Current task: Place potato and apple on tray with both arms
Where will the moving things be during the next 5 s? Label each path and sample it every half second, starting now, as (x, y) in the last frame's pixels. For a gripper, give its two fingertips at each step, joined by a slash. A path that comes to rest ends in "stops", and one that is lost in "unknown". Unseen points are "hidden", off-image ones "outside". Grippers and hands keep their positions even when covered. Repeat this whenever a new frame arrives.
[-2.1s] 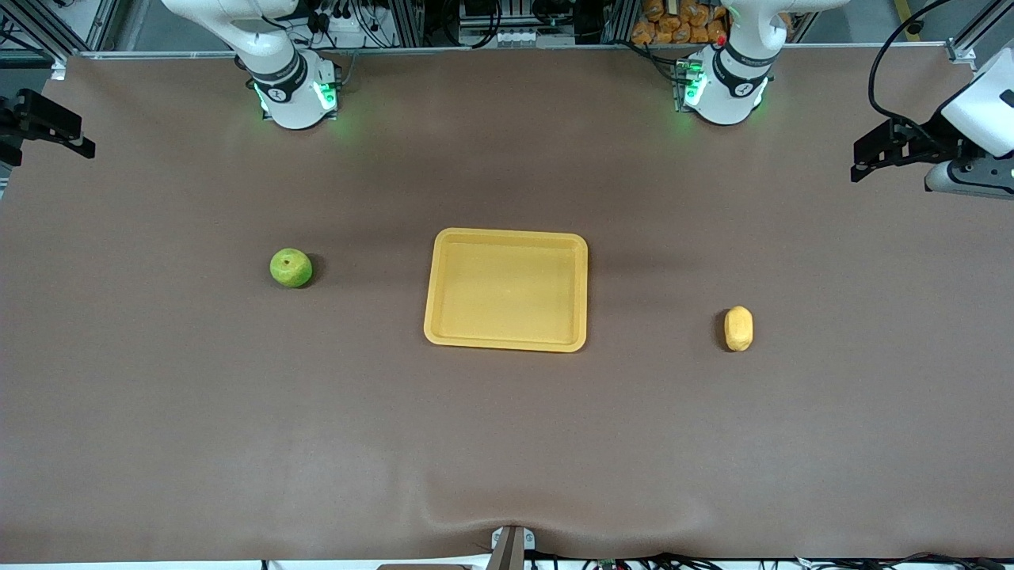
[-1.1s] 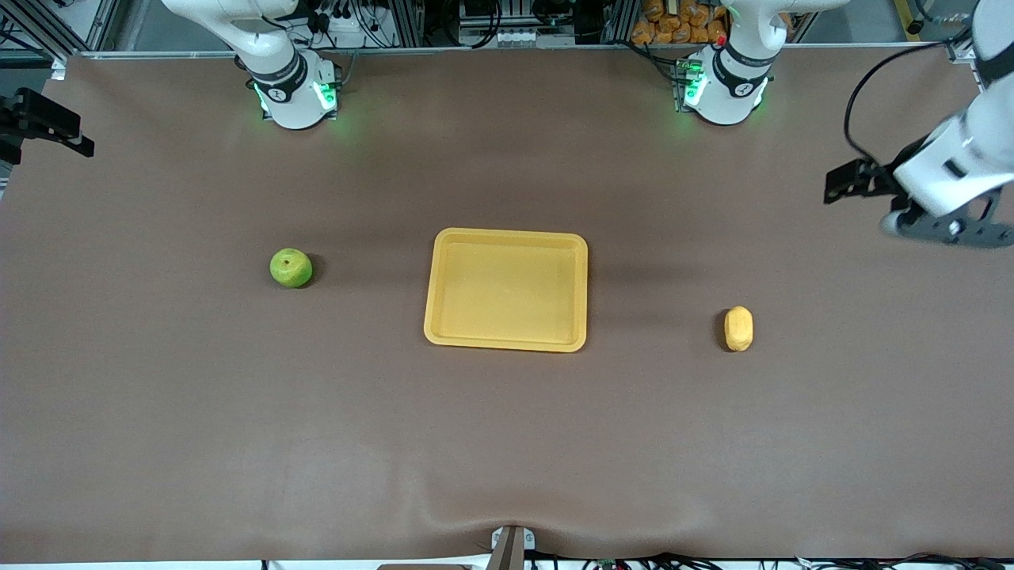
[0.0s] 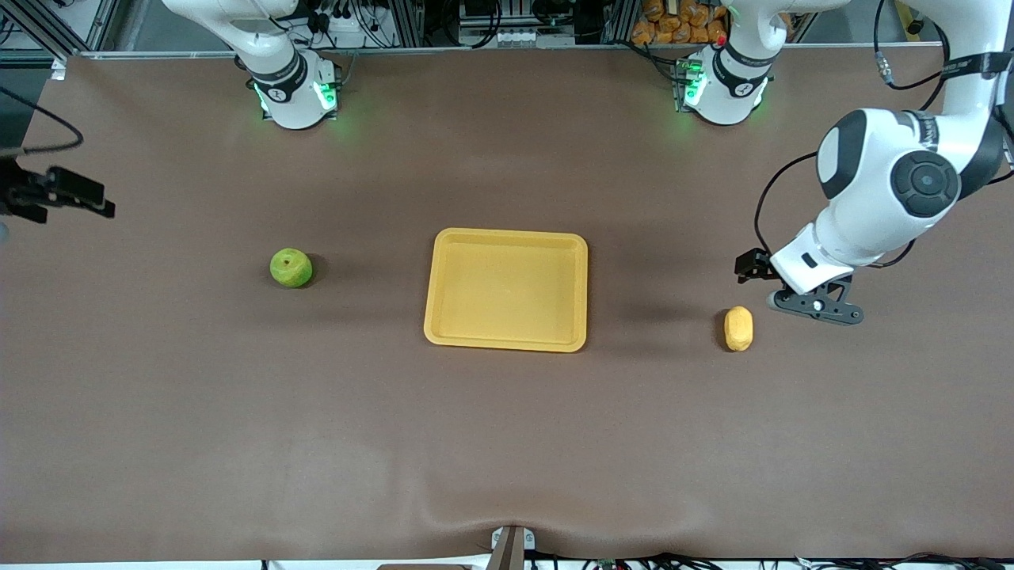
yellow potato: (738, 328) (738, 328) (738, 328) (738, 328) (737, 329) (737, 330) (737, 332) (722, 336) (702, 342) (668, 329) (624, 304)
robot's left gripper: (744, 285)/(795, 295) (727, 302)/(774, 310) (716, 318)/(760, 326) (730, 324)/(774, 332) (718, 334)/(760, 341) (715, 339)/(754, 345) (724, 346)/(747, 350) (739, 359)/(764, 362) (715, 367)/(742, 366) (630, 356)/(656, 354) (558, 329)/(583, 326)
robot's right gripper: (49, 218)/(112, 213) (59, 258)/(117, 257) (66, 267)/(122, 268) (100, 270)/(148, 276) (171, 274)/(211, 292) (208, 266)/(243, 288) (233, 265)/(263, 288) (257, 262)/(284, 288) (264, 254)/(290, 280) (267, 255)/(293, 281) (275, 256)/(300, 282)

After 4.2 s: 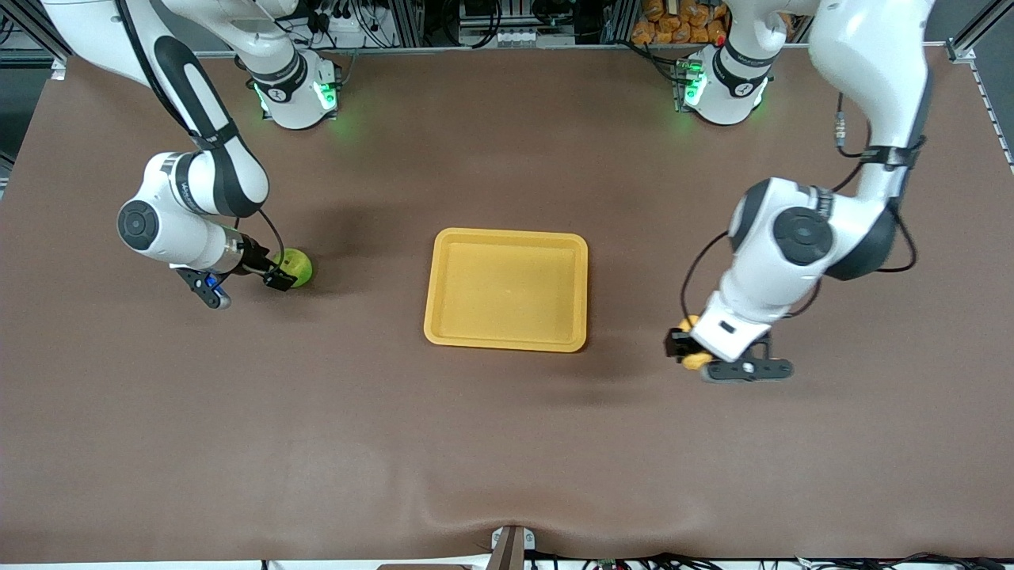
green apple: (292, 268) (293, 269) (294, 270) (295, 270) (302, 269) (326, 270) (359, 269) (409, 276) (431, 276) (452, 277) (456, 277)
yellow potato: (694, 344) (651, 319) (607, 295) (571, 275) (570, 280) hidden hidden (569, 282) stops
robot's left gripper: (684, 364)/(712, 363) (596, 347)/(621, 345) (551, 315)/(575, 311) (551, 294)/(573, 292) (551, 297)/(581, 293) (541, 304)/(582, 297) (594, 334)/(641, 322) (663, 332)/(717, 325) (743, 294)/(803, 296) (765, 245)/(827, 248) (809, 216)/(877, 229)
robot's right gripper: (266, 254)/(292, 280) (269, 255)/(294, 281) (280, 256)/(305, 282) (286, 258)/(307, 279) (285, 254)/(308, 276) (318, 257)/(342, 280) (348, 257)/(370, 283) (401, 262)/(420, 291) (436, 255)/(454, 284) (449, 263)/(465, 292) (451, 262)/(467, 291)

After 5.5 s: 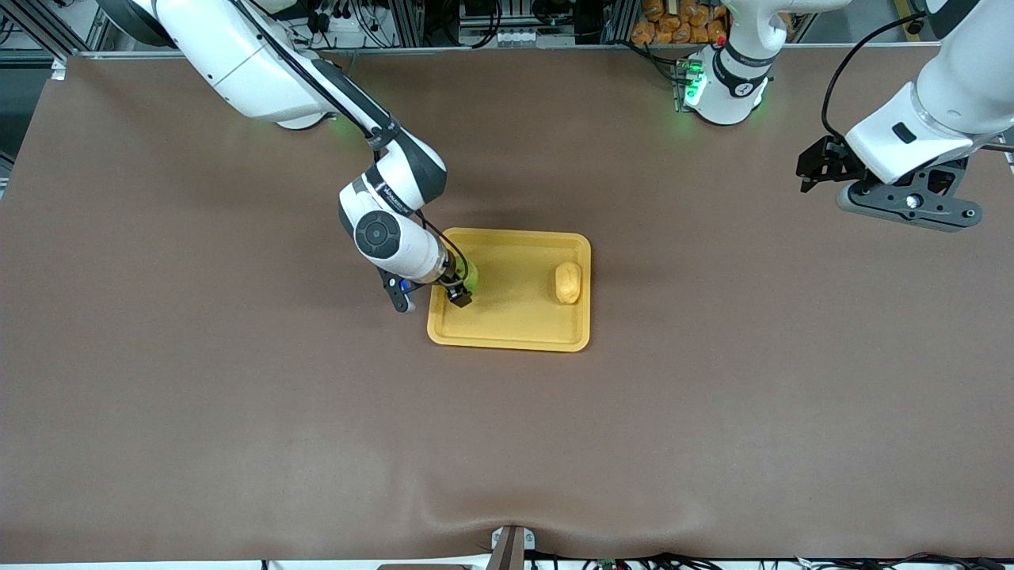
robot's left gripper: (811, 193)/(880, 207) (813, 193)/(882, 206) (842, 194)/(915, 204) (852, 181)/(925, 190) (851, 170)/(923, 177) (850, 172)/(922, 177) (839, 173)/(913, 180) (865, 182)/(939, 185) (856, 182)/(928, 187) stops
robot's right gripper: (449, 260)/(467, 294) (440, 267)/(458, 305) (400, 295)/(422, 333) (335, 290)/(360, 329) (246, 266)/(273, 306) (154, 230)/(192, 265) (73, 197)/(127, 220) (33, 158)/(96, 173) (13, 146)/(80, 154) (20, 145)/(88, 151) (22, 148)/(91, 153)

